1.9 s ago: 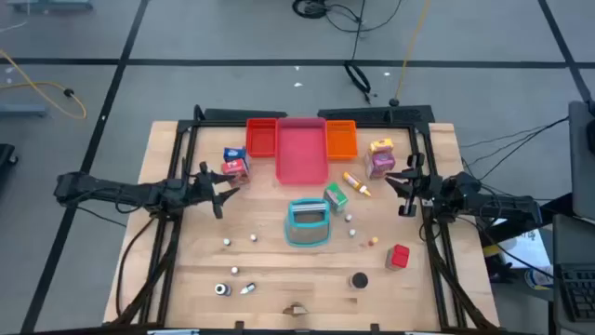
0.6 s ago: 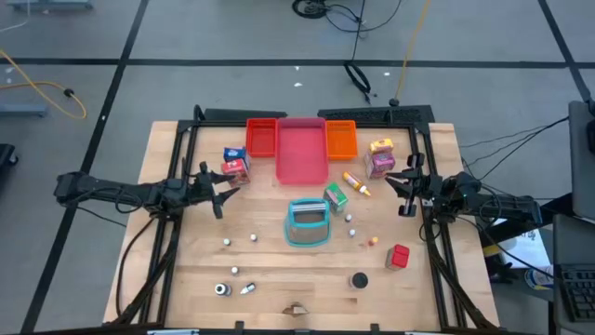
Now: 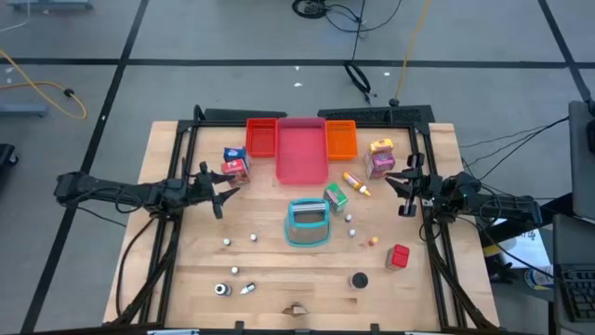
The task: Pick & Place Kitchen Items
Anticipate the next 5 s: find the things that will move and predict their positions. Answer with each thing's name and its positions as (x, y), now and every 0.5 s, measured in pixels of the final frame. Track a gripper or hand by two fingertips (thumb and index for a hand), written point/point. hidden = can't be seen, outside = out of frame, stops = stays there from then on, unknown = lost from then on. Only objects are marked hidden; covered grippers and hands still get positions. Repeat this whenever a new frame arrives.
robot's right gripper: (382, 180)/(382, 177) (382, 180)/(382, 177) (381, 181)/(381, 177) (385, 172)/(386, 169) (373, 162)/(374, 160) (371, 155)/(380, 145) (378, 159)/(390, 147) (383, 165)/(395, 154) (382, 168)/(394, 157) (385, 169)/(397, 157) (387, 170)/(399, 158)

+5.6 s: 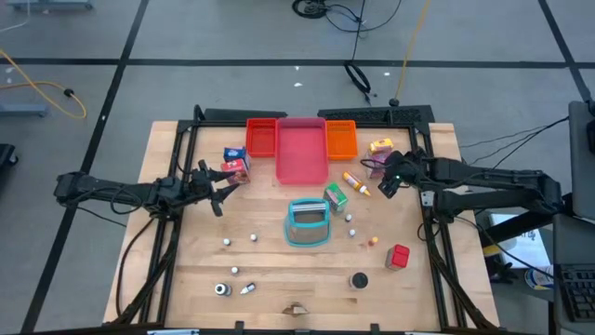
purple carton: (378, 165) (375, 165) (372, 166) (369, 167) (362, 167) (356, 165) (349, 166) (343, 168) (345, 161) (341, 148) (323, 133)
robot's right gripper: (384, 173)/(395, 162) (381, 172)/(390, 161) (383, 171)/(383, 170) (378, 174)/(383, 168) (368, 172)/(376, 162) (361, 173)/(368, 163) (352, 168)/(360, 159) (351, 167)/(352, 166) (354, 160)/(354, 160) (350, 149)/(350, 149) (332, 132)/(332, 132)

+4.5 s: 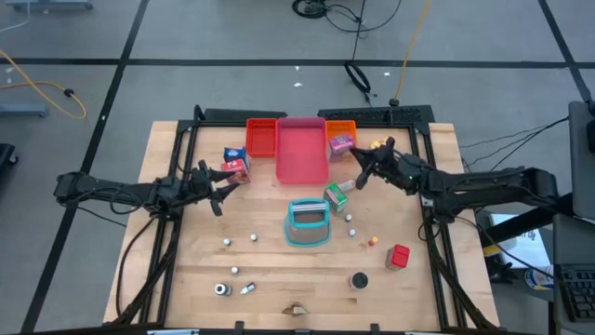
purple carton: (341, 148) (323, 133) (315, 124) (311, 119) (312, 118) (312, 126) (313, 134) stops
robot's right gripper: (350, 149)/(350, 149) (332, 132)/(332, 132) (323, 124)/(323, 124) (319, 119)/(319, 119) (321, 118)/(321, 118) (319, 121)/(322, 119) (320, 123)/(327, 117) (356, 134)/(362, 126) (376, 149)/(380, 140) stops

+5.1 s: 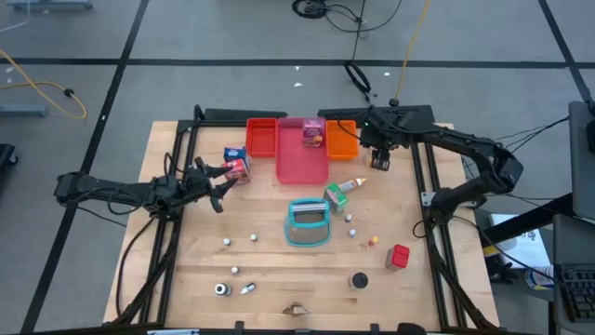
yellow box: (377, 154) (377, 154) (377, 154) (366, 148) (339, 144) (322, 144) (310, 145) (311, 144) (311, 151) stops
robot's right gripper: (376, 153)/(379, 141) (375, 153)/(377, 145) (378, 147)/(379, 147) (377, 135)/(377, 135) (346, 138)/(346, 138) (322, 136)/(322, 136) (320, 141)/(320, 141) (319, 138)/(320, 137) (315, 142)/(316, 136) (317, 144)/(319, 134) (340, 162)/(342, 152)

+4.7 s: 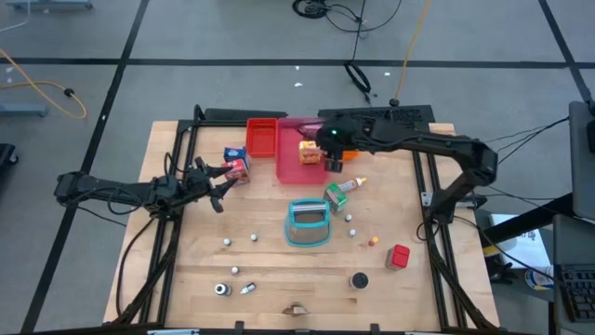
small squeeze bottle with yellow nozzle: (351, 185) (351, 185) (351, 185) (351, 185) (351, 185) hidden hidden hidden (358, 141) (353, 135) (351, 126)
robot's right gripper: (322, 147)/(324, 138) (350, 173)/(352, 163) (355, 188)/(356, 178) (354, 192)/(355, 181) (352, 192)/(353, 179) (353, 192)/(353, 179) (359, 190)/(359, 183) (366, 178)/(367, 170) (365, 150)/(367, 142) (358, 134)/(359, 127) (357, 125)/(355, 119)

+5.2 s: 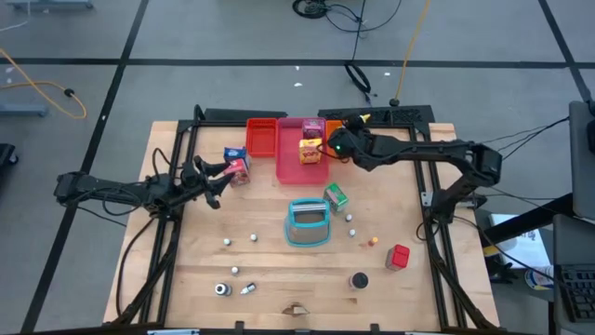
human hand: outside (364, 333)/(373, 327) (362, 330)/(369, 317) (360, 325)/(366, 309) (359, 324)/(364, 307) (358, 325)/(363, 309) outside outside outside outside outside
robot's right gripper: (359, 123)/(356, 117) (359, 120)/(355, 115) (358, 124)/(353, 119) (357, 124)/(353, 119) (356, 123)/(350, 116) (356, 121)/(349, 113) (355, 113)/(350, 103) (355, 120)/(360, 109) (349, 176)/(354, 162) (365, 220)/(367, 206) (374, 236)/(378, 224)

